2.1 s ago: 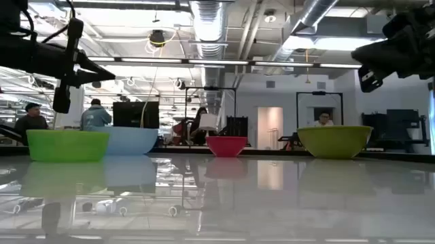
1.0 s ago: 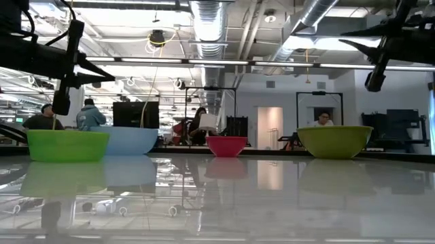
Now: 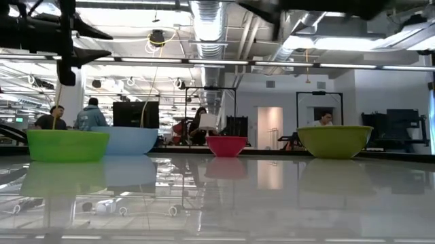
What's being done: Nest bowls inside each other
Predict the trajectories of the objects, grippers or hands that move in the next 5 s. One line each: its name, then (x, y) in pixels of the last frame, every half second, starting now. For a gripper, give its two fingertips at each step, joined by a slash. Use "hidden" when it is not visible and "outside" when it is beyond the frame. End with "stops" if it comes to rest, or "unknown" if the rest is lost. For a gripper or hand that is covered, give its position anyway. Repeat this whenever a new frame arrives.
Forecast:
light blue bowl: (124, 140) (124, 140) (124, 140) (124, 140) (124, 140) (131, 138) (157, 128) (156, 121) (162, 125) (165, 134) (167, 138)
robot's left gripper: (112, 50)/(113, 37) (112, 50)/(114, 38) (110, 57)/(114, 46) (110, 42)/(111, 29) (112, 40)/(112, 26) (112, 40)/(112, 26) (112, 39)/(112, 25) (113, 39)/(112, 24) (113, 39)/(112, 25) (114, 44)/(114, 30) (116, 43)/(115, 28)
robot's right gripper: outside outside (161, 14)/(162, 31) (119, 58)/(123, 69) (133, 105)/(136, 106) (150, 130)/(151, 130) (162, 155)/(162, 155) (180, 170)/(181, 170) (196, 119)/(196, 119) outside/(158, 2) (145, 51)/(161, 75)

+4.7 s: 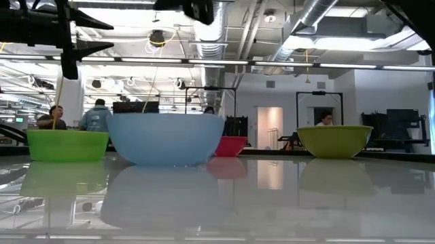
light blue bowl: (167, 138) (168, 138) (173, 110) (196, 46) (286, 14) (331, 53) (343, 94) (343, 118) (345, 128) (344, 133) (342, 136)
large olive green bowl: (334, 142) (334, 142) (334, 142) (334, 142) (334, 142) (334, 142) (334, 142) (338, 142) (343, 142) stops
robot's right gripper: outside/(155, 14) (142, 83)/(159, 103) (162, 152)/(165, 153) (168, 3)/(169, 5) outside (318, 42)/(319, 43) (322, 89)/(323, 89) (315, 121)/(316, 121) (328, 132)/(328, 132) (314, 108)/(324, 109) (334, 132)/(334, 132)

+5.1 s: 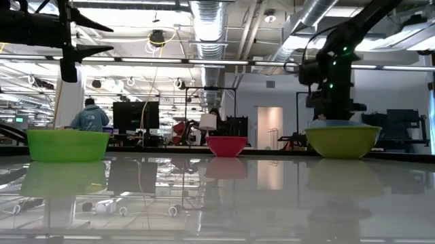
light blue bowl: (342, 136) (321, 138) (284, 132) (262, 128) stops
large olive green bowl: (343, 142) (321, 140) (285, 138) (264, 136) stops
dark teal bowl: hidden hidden hidden hidden hidden hidden hidden hidden (413, 46) (318, 8) (281, 3)
robot's left gripper: (114, 46)/(114, 31) (114, 45)/(114, 31) (114, 45)/(114, 31) (115, 48)/(115, 33) (116, 46)/(115, 31) (116, 52)/(116, 37) stops
robot's right gripper: (334, 138)/(335, 138) (312, 148)/(312, 148) (250, 123)/(250, 123) (252, 123)/(256, 126) (297, 52)/(307, 74) outside outside outside outside (313, 6)/(314, 9) (287, 16)/(288, 18)

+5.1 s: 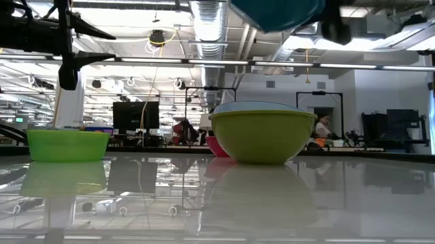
dark teal bowl: (277, 4) (273, 37) (268, 82) (264, 110) (261, 125) hidden hidden hidden hidden hidden hidden
bright lime green bowl: (68, 146) (68, 146) (68, 146) (68, 146) (68, 146) (68, 146) (68, 146) (68, 146) (68, 146) (105, 120) (142, 94)
robot's left gripper: (116, 55)/(116, 40) (116, 54)/(116, 39) (116, 56)/(116, 41) (116, 56)/(116, 41) (116, 56)/(116, 41) (115, 58)/(115, 42) (114, 54)/(113, 38) (85, 76)/(83, 56) (80, 110)/(78, 101) (64, 147)/(64, 144) (114, 116)/(114, 116)
robot's right gripper: (281, 25)/(282, 27) (273, 66)/(274, 68) (271, 104)/(271, 105) (263, 123)/(264, 123) (262, 116)/(267, 120) (224, 63)/(232, 79) (188, 46)/(191, 64) (178, 43)/(180, 61) (182, 36)/(183, 56) (191, 26)/(190, 47) outside/(239, 9)

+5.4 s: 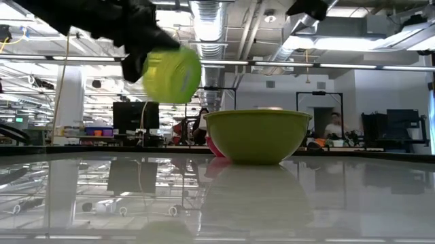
bright lime green bowl: (171, 74) (207, 69) (237, 77) (249, 106) (257, 114) hidden hidden hidden hidden hidden hidden
small red bowl: (226, 146) (226, 146) (226, 146) (226, 146) (226, 146) (226, 146) (226, 146) (226, 146) (226, 146) (226, 135) (225, 122)
robot's left gripper: (181, 47)/(181, 47) (220, 31)/(220, 31) (250, 72)/(250, 72) (258, 105)/(258, 105) (269, 114)/(269, 114) (256, 121)/(264, 115) (262, 68)/(270, 53) (240, 97)/(247, 86) (219, 110)/(221, 108) (215, 139)/(218, 138) (217, 142)/(218, 142)
robot's right gripper: outside/(288, 13) outside/(307, 13) (344, 10)/(351, 21) (367, 22)/(374, 36) (362, 25)/(367, 43) (363, 19)/(367, 38) (362, 19)/(366, 38) (361, 19)/(364, 38) (360, 19)/(364, 38) (358, 15)/(362, 34) (358, 12)/(362, 33)

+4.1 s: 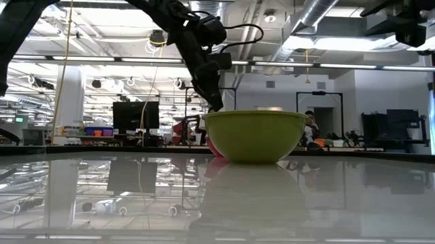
large olive green bowl: (254, 136) (254, 136) (254, 136) (254, 136) (254, 136) (249, 136) (243, 136) stops
small red bowl: (226, 146) (226, 133) (225, 119) (224, 105) (240, 66) (244, 95) (246, 120) stops
robot's left gripper: (219, 109)/(222, 107) (214, 142)/(218, 141) (218, 141)/(218, 141) (229, 94)/(229, 94) (240, 50)/(240, 50) (252, 59)/(252, 59) (245, 114)/(245, 114) (260, 82)/(267, 74) (214, 12)/outside (155, 34)/(158, 18) (135, 49)/(137, 33)
robot's right gripper: (360, 19)/(364, 38) (357, 12)/(361, 32) (358, 13)/(361, 33) (358, 13)/(361, 33) (356, 14)/(360, 34) (357, 15)/(360, 34) (362, 9)/(365, 31) (361, 5)/(363, 28) outside/(344, 0) (329, 21)/(325, 43) (286, 49)/(285, 63)

